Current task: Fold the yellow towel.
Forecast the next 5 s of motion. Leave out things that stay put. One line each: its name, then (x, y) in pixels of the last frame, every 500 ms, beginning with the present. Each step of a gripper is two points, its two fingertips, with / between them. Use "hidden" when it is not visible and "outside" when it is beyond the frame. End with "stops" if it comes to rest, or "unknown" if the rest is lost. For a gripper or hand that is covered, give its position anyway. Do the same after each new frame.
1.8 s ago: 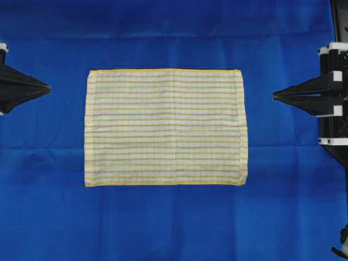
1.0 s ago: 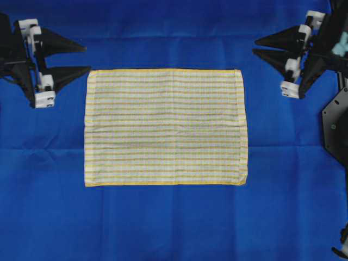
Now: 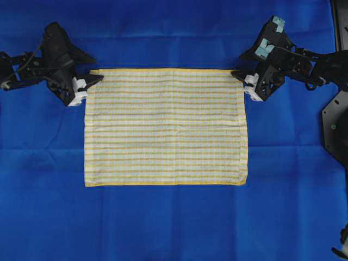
yellow checked towel: (166, 127) (166, 124) (166, 120) (167, 121) (167, 130) (166, 141) (166, 146) stops
robot's left gripper: (93, 62)/(101, 79) (99, 69)/(100, 72) (97, 65)/(98, 68) (96, 64)/(98, 67) (96, 101)/(96, 105) (94, 145)/(94, 148) (97, 155)/(96, 158) (99, 152)/(97, 165) (100, 143)/(97, 168) (101, 106)/(104, 129) (98, 108)/(100, 130)
robot's right gripper: (233, 74)/(245, 56) (236, 70)/(238, 66) (237, 60)/(240, 57) (239, 59)/(241, 55) (243, 96)/(245, 91) (246, 138)/(246, 133) (244, 156)/(244, 151) (244, 160)/(244, 155) (243, 174)/(243, 143) (238, 122)/(246, 96) (236, 127)/(245, 102)

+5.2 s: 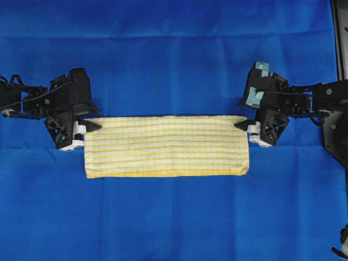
yellow checked towel: (166, 146) (167, 132) (168, 118) (170, 109) (172, 104) (178, 100) (196, 93) (216, 90) (216, 93) (192, 99) (176, 103)
robot's left gripper: (96, 113)/(98, 127) (96, 119)/(96, 122) (98, 115)/(98, 118) (91, 109)/(91, 112) (106, 131)/(106, 135) (136, 159)/(136, 162) (190, 167)/(189, 171) (226, 164)/(225, 168) (226, 164)/(226, 168) (182, 163)/(182, 166) (170, 168)/(169, 172)
robot's right gripper: (236, 130)/(244, 106) (237, 123)/(238, 119) (241, 112)/(242, 108) (248, 104)/(249, 99) (233, 71)/(235, 67) (215, 28)/(218, 24) (204, 5)/(207, 1) outside (219, 4)/outside (173, 15)/(176, 12) (159, 23)/(162, 19)

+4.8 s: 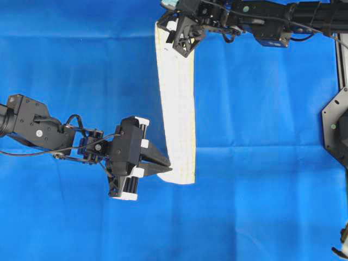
yellow checked towel: (178, 103) (174, 102) (165, 104) (165, 104) (165, 104) (165, 104) (165, 104) (166, 101) (166, 100) (166, 101) (166, 113)
robot's left gripper: (171, 168)/(171, 171) (167, 162)/(162, 186) (154, 128)/(151, 155) (130, 68)/(134, 95) (128, 56)/(133, 83) (136, 14)/(145, 38) (139, 13)/(149, 34) (144, 25)/(146, 29) (146, 23)/(147, 26) (148, 23)/(149, 27) (141, 60)/(142, 64)
robot's right gripper: (159, 21)/(162, 17) (155, 28)/(165, 12) (166, 28)/(179, 6) (197, 46)/(208, 23) (199, 49)/(210, 26) (189, 31)/(205, 10) (187, 40)/(203, 21) (193, 33)/(196, 29) (191, 31)/(194, 27) (192, 27)/(195, 24) (193, 61)/(196, 57)

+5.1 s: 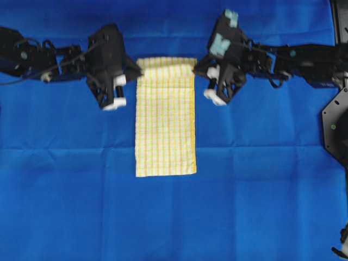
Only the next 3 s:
yellow checked towel: (166, 116) (166, 128) (165, 135) stops
robot's left gripper: (142, 72)/(143, 75) (142, 125)/(142, 129) (138, 153)/(138, 157) (139, 157)/(138, 161) (139, 151)/(135, 173) (118, 144)/(113, 167) (76, 127)/(69, 153)
robot's right gripper: (194, 71)/(197, 67) (195, 120)/(196, 115) (194, 147)/(195, 142) (193, 157)/(194, 152) (189, 165)/(191, 146) (209, 166)/(209, 135) (262, 148)/(258, 114)

